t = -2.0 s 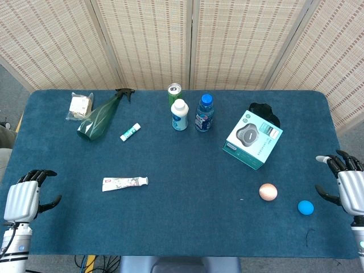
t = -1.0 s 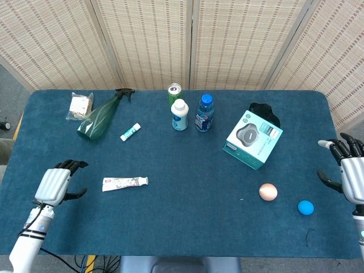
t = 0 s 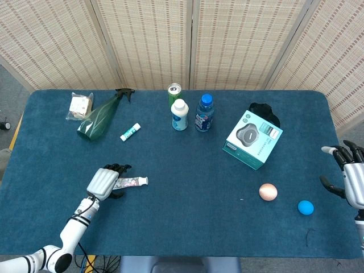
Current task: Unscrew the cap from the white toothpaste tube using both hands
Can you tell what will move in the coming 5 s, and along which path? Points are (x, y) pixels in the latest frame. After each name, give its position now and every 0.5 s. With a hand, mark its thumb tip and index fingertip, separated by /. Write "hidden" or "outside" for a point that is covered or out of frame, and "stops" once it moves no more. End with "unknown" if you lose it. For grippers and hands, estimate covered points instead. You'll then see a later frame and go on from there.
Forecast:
white toothpaste tube: (124, 183) (124, 183) (123, 182) (124, 181) (123, 182) (122, 181) (126, 177) (138, 177) (151, 182) (159, 186) (160, 186)
left robot hand: (123, 192)/(131, 167) (127, 189)/(134, 165) (119, 191)/(125, 171) (125, 187)/(130, 173) (125, 187)/(129, 175) (124, 186)/(127, 175) (126, 182)/(128, 172) (138, 182)/(139, 172) (150, 187)/(151, 176) (158, 190)/(161, 179) (159, 190)/(162, 179)
right robot hand: (321, 177)/(322, 148) (326, 179)/(328, 151) (325, 179)/(327, 151) (328, 180)/(330, 152) (328, 181)/(330, 153) (325, 180)/(327, 152) (301, 176)/(297, 149) (248, 179)/(234, 155) (211, 185)/(194, 169) (185, 184)/(173, 174) (179, 182)/(167, 175)

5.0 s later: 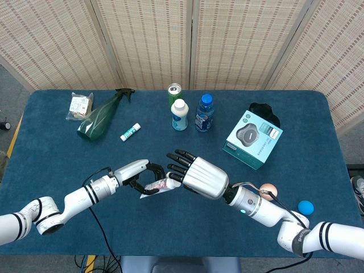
white toothpaste tube: (160, 186) (160, 186) (160, 187) (160, 187) (161, 184) (157, 181) (151, 177) (148, 177) (138, 179) (126, 173) (128, 178)
left robot hand: (159, 190)/(162, 179) (159, 190)/(163, 179) (160, 190)/(163, 179) (160, 190)/(163, 179) (159, 188)/(162, 175) (157, 184)/(159, 172) (151, 179)/(153, 167) (148, 180)/(150, 170) (139, 182)/(141, 173) (127, 177)/(133, 167) (103, 168)/(110, 152)
right robot hand: (179, 182)/(167, 175) (177, 182)/(167, 175) (176, 183)/(166, 176) (175, 182)/(166, 176) (173, 178)/(165, 171) (175, 176)/(167, 169) (183, 177)/(172, 169) (191, 175)/(181, 165) (220, 164)/(213, 153) (253, 156)/(249, 143) (288, 161)/(283, 142)

